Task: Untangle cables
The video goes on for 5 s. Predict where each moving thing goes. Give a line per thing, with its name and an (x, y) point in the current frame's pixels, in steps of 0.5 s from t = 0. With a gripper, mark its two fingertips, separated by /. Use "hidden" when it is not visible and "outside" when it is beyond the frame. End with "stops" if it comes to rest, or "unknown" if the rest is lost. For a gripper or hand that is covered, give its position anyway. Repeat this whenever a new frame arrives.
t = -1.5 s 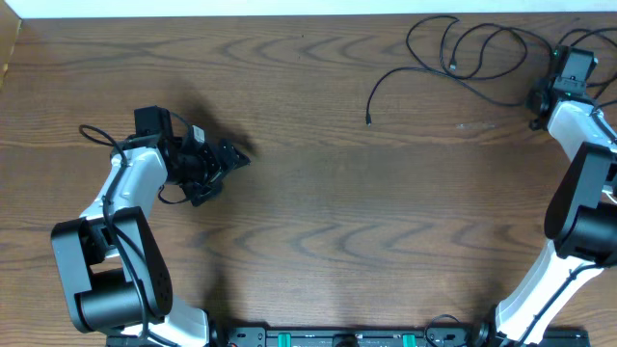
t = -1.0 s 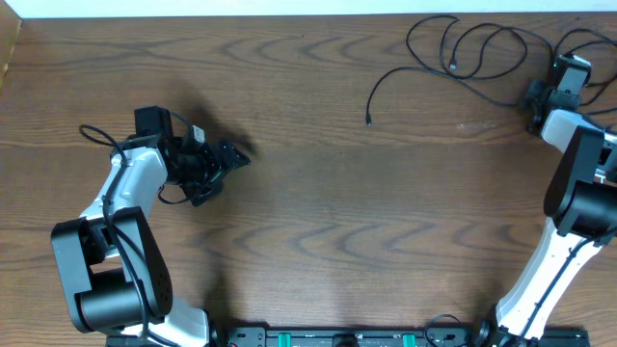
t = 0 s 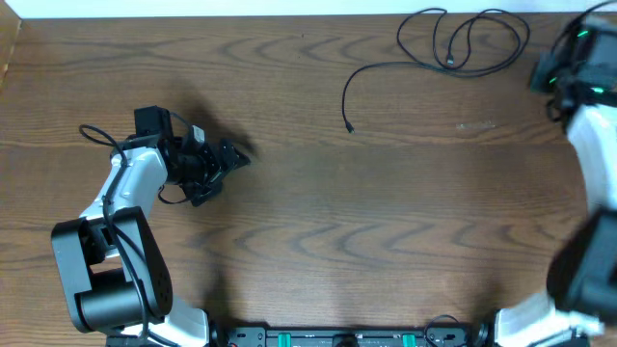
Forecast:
long black cable: (446, 50) (446, 50) (446, 50) (446, 50) (446, 50) (434, 79) (440, 89) (440, 89) (440, 89) (440, 89) (470, 72)
robot's right gripper: (564, 51)/(564, 51) (545, 5)/(547, 5) (487, 26)/(487, 26) (476, 28)/(476, 28) (457, 55)/(457, 55) (423, 94)/(423, 94) (473, 86)/(473, 86) (452, 66)/(467, 67) (315, 165)/(334, 160) (319, 168)/(319, 168) (431, 61)/(431, 61)

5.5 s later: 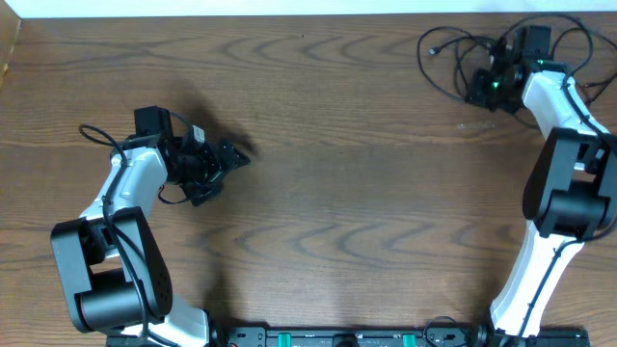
long black cable: (486, 76) (488, 77) (491, 77) (493, 77) (493, 77) (492, 77) (491, 77) (463, 75) (454, 75) (450, 75) (452, 90)
robot's right gripper: (470, 96)/(470, 96) (447, 90)/(476, 100) (516, 56)/(563, 60) (551, 79)/(588, 85) (569, 97)/(573, 98) (588, 79)/(588, 79) (549, 106)/(549, 106) (461, 98)/(461, 98) (470, 104)/(470, 104) (435, 67)/(435, 67) (440, 102)/(440, 102)

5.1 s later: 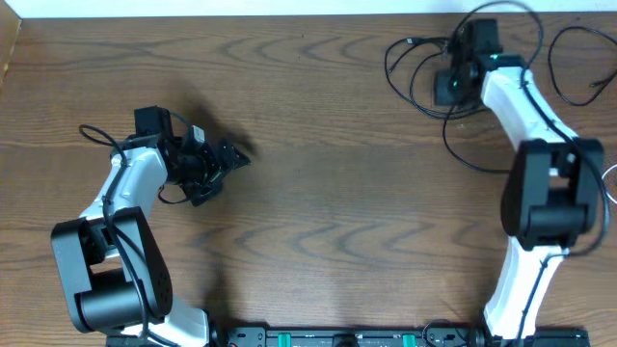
robot's right gripper: (450, 88)/(450, 88) outside (487, 122)/(543, 116) (542, 198)/outside (549, 252)/outside (550, 252)/outside (546, 247)/outside (535, 273)/outside (492, 244)/(586, 225) (469, 199)/(539, 178) (454, 198)/(514, 177)

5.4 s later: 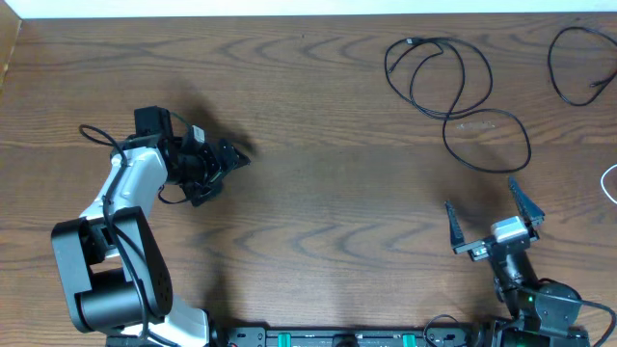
robot's left gripper: (222, 187)/(248, 161) (222, 187)/(248, 161) (222, 187)/(248, 161) (222, 187)/(248, 161) (222, 185)/(248, 158) (227, 136)/(249, 115) (216, 106)/(243, 96) (170, 128)/(213, 131) (158, 180)/(214, 188) (155, 189)/(211, 192) (172, 191)/(228, 201)

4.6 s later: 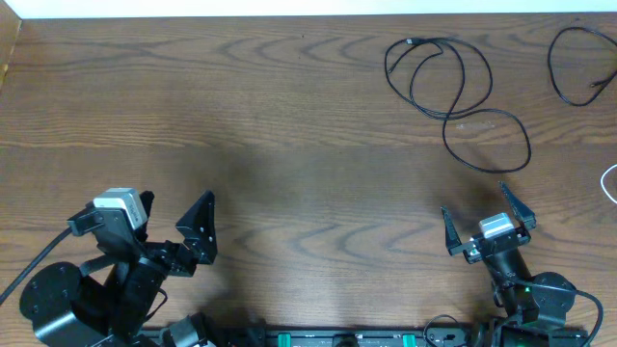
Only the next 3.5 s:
robot's left gripper: (155, 190)/(212, 192) (179, 196)/(236, 211) (193, 193)/(249, 217) (197, 180)/(245, 190) (183, 186)/(231, 188) (176, 197)/(224, 192) (176, 197)/(224, 192) unknown

